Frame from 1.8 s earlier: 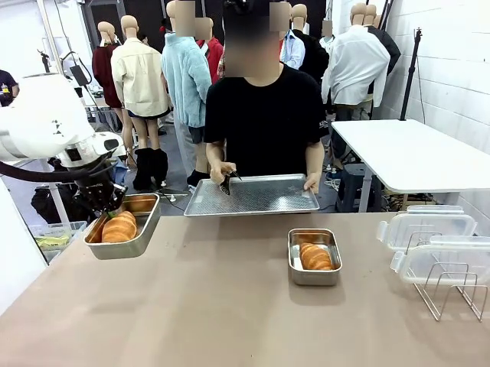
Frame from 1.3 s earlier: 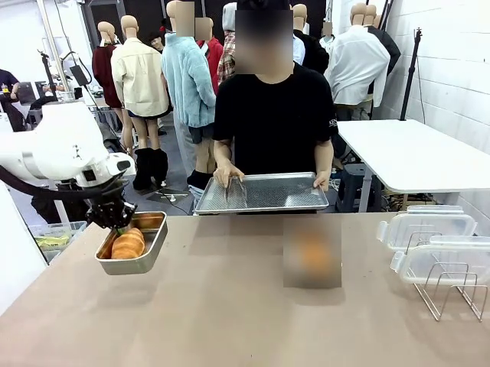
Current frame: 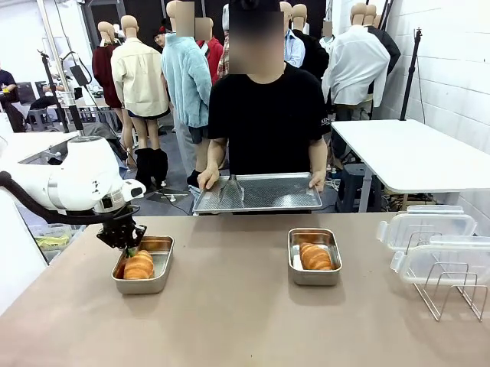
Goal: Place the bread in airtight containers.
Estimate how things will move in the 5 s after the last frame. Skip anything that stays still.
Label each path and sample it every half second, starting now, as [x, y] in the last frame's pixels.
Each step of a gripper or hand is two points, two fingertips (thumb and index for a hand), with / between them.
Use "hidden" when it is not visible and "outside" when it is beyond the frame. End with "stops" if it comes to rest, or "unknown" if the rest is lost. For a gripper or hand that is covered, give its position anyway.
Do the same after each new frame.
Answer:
flat metal tray: [258, 193] [248, 195] [258, 191] [268, 187] [300, 176] [340, 161] [370, 156] [396, 156] [416, 157] stops
metal tongs: [232, 190] [223, 192] [234, 188] [245, 184] [279, 175] [335, 162] [375, 157] [403, 157] [425, 157] [424, 160] [423, 162]
hand on the left: [207, 187]/[202, 190] [197, 189]/[191, 193] [206, 186]/[201, 192] [216, 182]/[211, 190] [252, 177]/[248, 184] [321, 169]/[314, 176] [373, 166]/[364, 173] [407, 165]/[399, 173] [433, 165]/[426, 173] [426, 169]/[421, 177] [420, 174]/[417, 180]
hand on the right: [310, 186]/[318, 190] [304, 187]/[309, 192] [312, 184]/[315, 188] [320, 180]/[321, 184] [336, 165]/[339, 167] [345, 146]/[350, 148] [355, 140]/[361, 142] [372, 141]/[377, 141] [386, 142]/[390, 140] stops
robot's left gripper: [133, 257]/[130, 257] [140, 246]/[121, 247] [129, 228]/[106, 230] [82, 213]/[58, 217] [52, 222]/[26, 228] [52, 220]/[16, 228] stops

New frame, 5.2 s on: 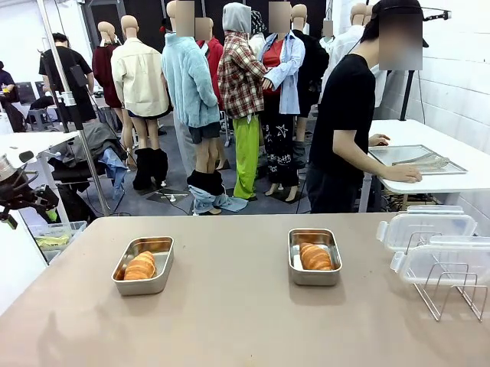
hand on the left: [420, 174]/[417, 180] [420, 174]/[417, 180] [421, 174]/[420, 181] [421, 174]/[420, 181] [420, 174]/[419, 181] [395, 179]/[388, 187] [324, 195]/[317, 202] [244, 213]/[239, 219] [248, 216]/[242, 224] [240, 220]/[234, 229] [219, 230]/[214, 240]
hand on the right: [386, 144]/[390, 140] [386, 144]/[390, 140] [386, 144]/[390, 141] [386, 144]/[390, 141] [387, 143]/[391, 141] [387, 146]/[392, 142] [362, 169]/[367, 169] [330, 196]/[334, 203] [331, 215]/[336, 222] [334, 224]/[338, 232] [308, 229]/[313, 238]

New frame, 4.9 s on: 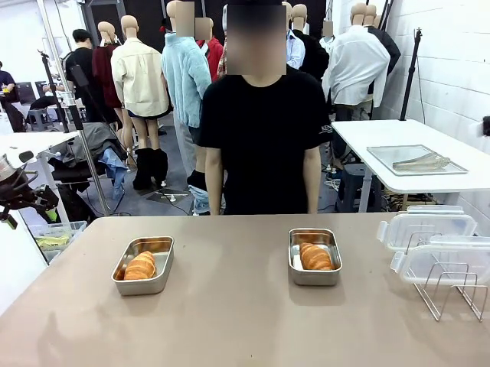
robot's right gripper: outside [486, 219]/outside [479, 221]/outside [452, 231]/[476, 258] [445, 227]/[466, 255] [440, 236]/[460, 262] [435, 236]/[454, 261] [434, 238]/[451, 261] [438, 248]/[445, 258] [440, 252]/[442, 255] [440, 252]/[442, 254]

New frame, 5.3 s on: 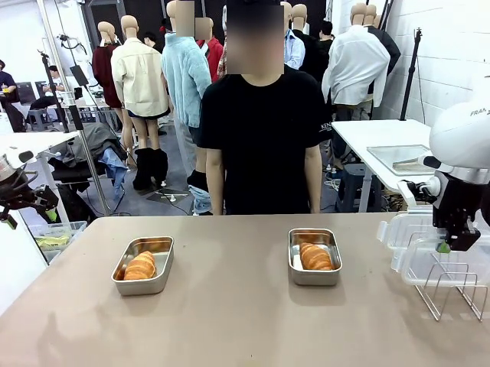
clear plastic lid: [448, 261] [449, 251] [440, 206] [408, 167] [356, 155] [348, 161] [349, 160] [350, 160] [338, 158] [312, 159] [297, 166]
hand on the right: [311, 229]/[315, 238] [311, 229]/[315, 238] [311, 229]/[316, 238] [305, 223]/[311, 231] [296, 197]/[307, 205] [313, 145]/[334, 155] [322, 151]/[345, 152] [323, 153]/[346, 150] [320, 151]/[337, 148] [308, 152]/[316, 150] [296, 156]/[303, 155]
robot's right gripper: [440, 252]/[442, 254] [441, 246]/[443, 249] [444, 196]/[445, 198] [391, 133]/[390, 133] [351, 141]/[348, 140] [348, 145]/[346, 144] [349, 145]/[346, 144] [349, 144]/[346, 143] [354, 142]/[345, 139] [404, 147]/[390, 149] [442, 171]/[456, 192]

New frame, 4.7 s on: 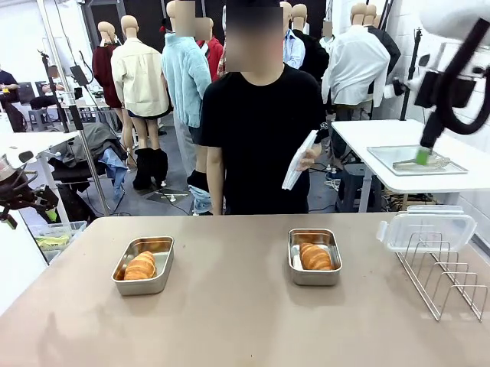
clear plastic lid: [300, 160] [296, 171] [286, 171] [275, 175] [275, 169] [275, 174] [281, 172] [302, 218] [314, 247] stops
hand on the left: [223, 230]/[217, 240] [217, 231]/[211, 241] [215, 231]/[209, 241] [212, 229]/[207, 239] [231, 212]/[225, 219] [251, 171]/[244, 177] [257, 178]/[263, 188] [280, 216]/[273, 226] [293, 241]/[278, 249] [298, 247]/[286, 258] [298, 249]/[288, 264]
hand on the right: [302, 154]/[306, 153] [292, 158]/[302, 157] [284, 158]/[291, 158] [275, 161]/[280, 161] [286, 152]/[283, 159] [286, 155]/[280, 163] [306, 167]/[299, 183] [323, 209]/[333, 219] [330, 236]/[348, 241] [330, 240]/[352, 250] [332, 243]/[351, 255]
robot's right gripper: [430, 157]/[427, 168] [443, 181]/[462, 204] stops

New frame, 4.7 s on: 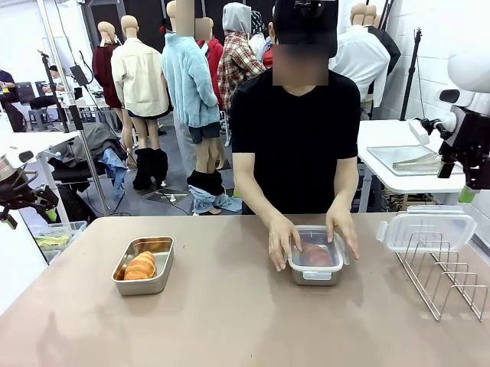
hand on the left: [301, 249]/[289, 261] [296, 249]/[287, 266] [293, 250]/[287, 270] [294, 251]/[288, 268] [314, 260]/[308, 272] [326, 266]/[320, 279] [302, 239]/[295, 250] [261, 194]/[253, 201] [220, 221]/[216, 229] [208, 228]/[203, 238] [209, 229]/[205, 239]
hand on the right: [330, 241]/[354, 253] [333, 245]/[348, 257] [335, 247]/[344, 259] [326, 243]/[335, 253] [305, 234]/[314, 239] [304, 231]/[309, 236] [303, 219]/[307, 223] [300, 199]/[303, 204] [308, 218]/[313, 226] [300, 222]/[306, 231] [301, 224]/[306, 233]

